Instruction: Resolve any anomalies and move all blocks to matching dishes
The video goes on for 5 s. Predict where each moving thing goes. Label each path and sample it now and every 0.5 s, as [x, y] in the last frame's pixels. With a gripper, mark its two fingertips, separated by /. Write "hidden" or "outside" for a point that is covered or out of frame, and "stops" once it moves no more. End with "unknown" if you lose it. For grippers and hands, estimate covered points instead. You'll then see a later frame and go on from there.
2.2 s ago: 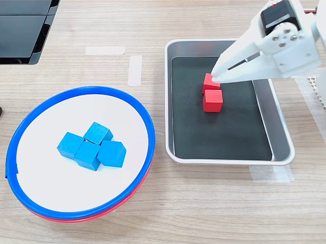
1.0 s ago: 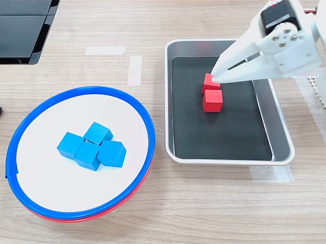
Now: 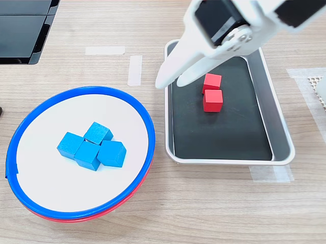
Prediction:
blue-rimmed bowl: [80, 152] [80, 152] [80, 152] [79, 152] [78, 153] [77, 153] [71, 151] [73, 148] [70, 115] [81, 47] [97, 33]
white robot gripper: [158, 86]/[179, 84] [139, 128]/[160, 117] [136, 144]/[157, 130] [135, 139]/[155, 125] [131, 134]/[151, 121] [125, 132]/[146, 120] [117, 132]/[135, 122] [124, 121]/[138, 111] [120, 82]/[137, 76] [130, 29]/[143, 28] [138, 21]/[147, 23]

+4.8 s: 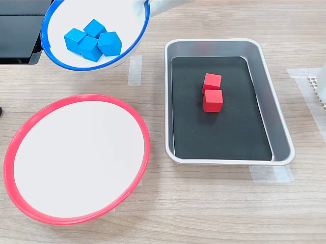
blue-rimmed bowl: [95, 28] [100, 40] [94, 52] [95, 55] [98, 56] stops
red cube: [211, 84] [211, 84] [211, 84] [211, 84] [211, 84] [211, 84] [215, 85] [212, 81] [132, 77] [87, 181] [86, 176]
white robot gripper: [138, 14]/[147, 16] [139, 30]/[148, 33] [134, 41]/[143, 45] [157, 53]/[175, 54] [188, 65]/[215, 63] [206, 73]/[238, 71] [205, 84]/[235, 82] [200, 82]/[223, 82] [118, 77]/[147, 77] [83, 159]/[114, 140] [154, 127]/[170, 106]

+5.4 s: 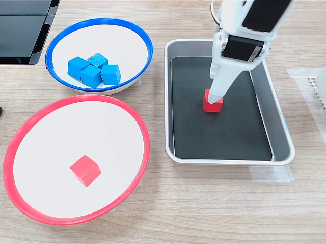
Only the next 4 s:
red cube: [85, 171] [85, 171] [85, 171] [85, 171] [81, 167] [74, 161] stops
red cube: [213, 101] [213, 101] [212, 90] [159, 113] [93, 162] [95, 166] stops
white robot gripper: [211, 101]/[215, 78] [213, 112]/[215, 88] [210, 102]/[212, 82] [147, 116]/[163, 101] [66, 145]/[98, 131] [110, 58]/[116, 64] [176, 67]/[179, 73] [208, 76]/[210, 82] [212, 80]/[213, 85]

